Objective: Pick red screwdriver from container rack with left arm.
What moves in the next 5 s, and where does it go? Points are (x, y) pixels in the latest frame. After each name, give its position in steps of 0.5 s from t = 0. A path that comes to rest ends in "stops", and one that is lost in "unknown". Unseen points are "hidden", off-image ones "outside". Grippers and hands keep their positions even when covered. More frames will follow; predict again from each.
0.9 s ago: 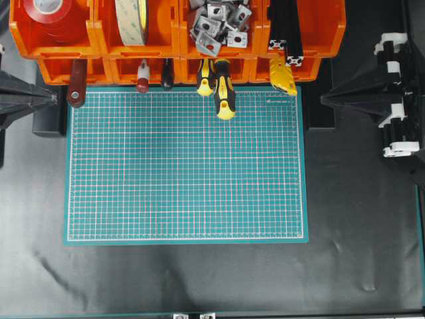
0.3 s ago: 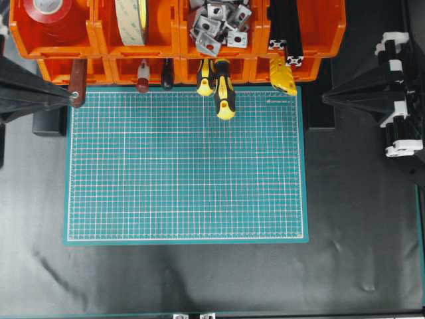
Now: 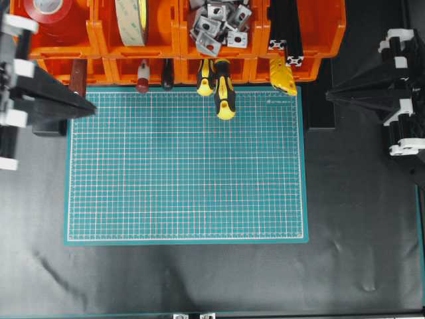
red screwdriver: (143, 66) (143, 66) (143, 66) (143, 66) (143, 66) (143, 66) (143, 66) (143, 66) (143, 75) (140, 129) (149, 182)
robot's left gripper: (78, 105) (108, 112) (135, 119) (138, 121) (139, 99) (143, 90) (140, 88) (141, 84) (144, 91) (125, 137) (121, 238)
robot's right gripper: (344, 94) (345, 96) (346, 102) (347, 108) (347, 111) (347, 115) (347, 115) (347, 117) (351, 117) (355, 116) (372, 113)

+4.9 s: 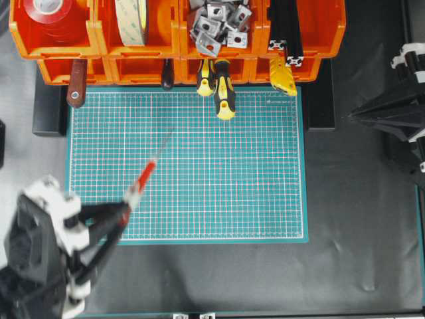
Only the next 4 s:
red screwdriver: (142, 183) (182, 179) (203, 165) (213, 154) (208, 154) (195, 148) (181, 138) stops
robot's left gripper: (114, 223) (165, 213) (186, 170) (198, 171) (196, 170) (194, 169) (180, 161) (85, 147) (7, 120)
robot's right gripper: (368, 115) (382, 110) stops

